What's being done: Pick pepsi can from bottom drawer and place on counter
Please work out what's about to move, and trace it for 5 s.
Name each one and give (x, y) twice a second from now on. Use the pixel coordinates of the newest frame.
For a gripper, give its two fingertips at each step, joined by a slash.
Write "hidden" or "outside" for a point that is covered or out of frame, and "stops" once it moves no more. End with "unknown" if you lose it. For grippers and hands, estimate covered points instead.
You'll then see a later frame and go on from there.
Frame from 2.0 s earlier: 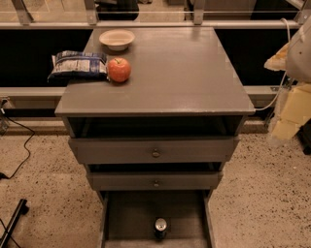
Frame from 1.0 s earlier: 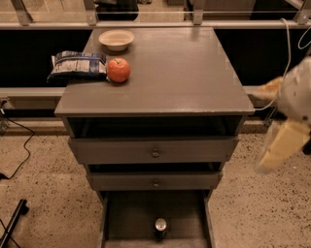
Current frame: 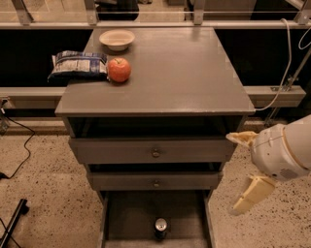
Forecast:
robot gripper: (227, 137)/(231, 213) (223, 164)/(221, 234) (225, 192)/(214, 246) (218, 195)/(205, 246) (213, 195)/(198, 246) (192, 194)/(176, 243) (180, 199)/(164, 246) (180, 203)/(164, 246) (180, 207)/(165, 246) (179, 212)/(166, 246) (174, 213)/(161, 246)

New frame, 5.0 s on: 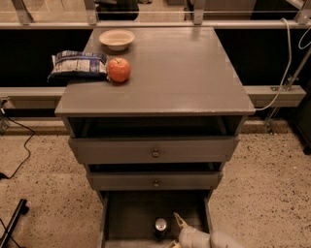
blue pepsi can: (161, 229) (161, 229) (161, 229) (161, 229) (161, 229) (161, 228) (161, 228) (161, 224) (162, 215) (162, 206) (162, 201)
robot gripper: (174, 213)/(161, 246) (173, 213)/(160, 246) (172, 213)/(158, 246) (170, 212)/(155, 245) (170, 210)/(154, 244) (165, 211)/(152, 238) (161, 213)/(151, 232) (159, 210)/(151, 226) (157, 202)/(152, 219) (156, 194)/(153, 212) (155, 190)/(153, 209)

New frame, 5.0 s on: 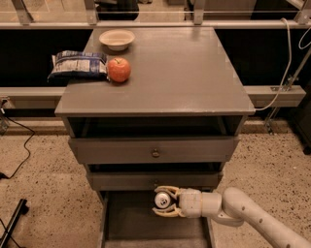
blue pepsi can: (162, 201) (162, 192) (163, 179) (170, 159) (178, 136) (188, 110) (189, 81) (188, 69) stops
robot gripper: (155, 190)/(153, 209) (154, 179)/(151, 199) (153, 164)/(151, 187) (157, 145)/(158, 170) (166, 119)/(166, 145) (177, 90)/(176, 115) (180, 60)/(177, 82) (184, 48)/(177, 66) (187, 46)/(180, 62) (188, 50)/(181, 64) (188, 50)/(180, 64)

